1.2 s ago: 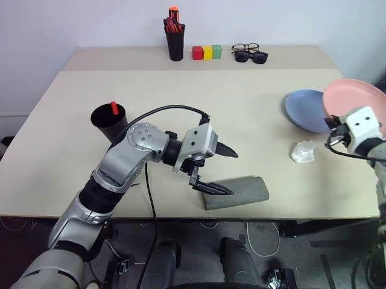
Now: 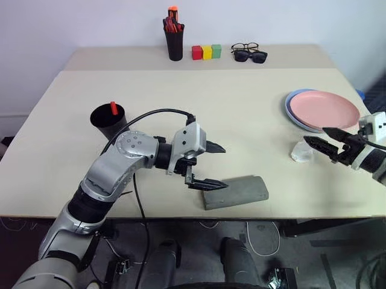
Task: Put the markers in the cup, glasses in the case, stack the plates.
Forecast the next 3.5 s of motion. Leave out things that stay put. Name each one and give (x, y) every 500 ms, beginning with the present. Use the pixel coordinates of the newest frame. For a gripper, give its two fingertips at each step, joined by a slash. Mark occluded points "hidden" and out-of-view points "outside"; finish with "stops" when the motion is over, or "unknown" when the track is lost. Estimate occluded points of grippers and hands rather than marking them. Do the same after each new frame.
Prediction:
pink plate: (324, 110) (324, 110) (324, 110) (321, 108) (318, 108) (314, 107) (313, 107) (321, 110)
crumpled white tissue: (303, 152) (302, 152) (303, 152) (318, 125) (331, 93) (299, 105) (298, 105) (305, 108)
left gripper: (226, 152)/(229, 185) (225, 154)/(227, 188) (224, 151)/(226, 185) (223, 149)/(226, 184) (215, 145)/(222, 178) (209, 141)/(218, 173) (195, 136)/(208, 164) (169, 131)/(187, 154)
right gripper: (303, 137)/(322, 128) (289, 146)/(306, 143) (289, 152)/(302, 147) (310, 127)/(317, 125) (335, 87)/(342, 85) (342, 106)/(343, 102) (348, 134)/(361, 127) (332, 144)/(359, 133)

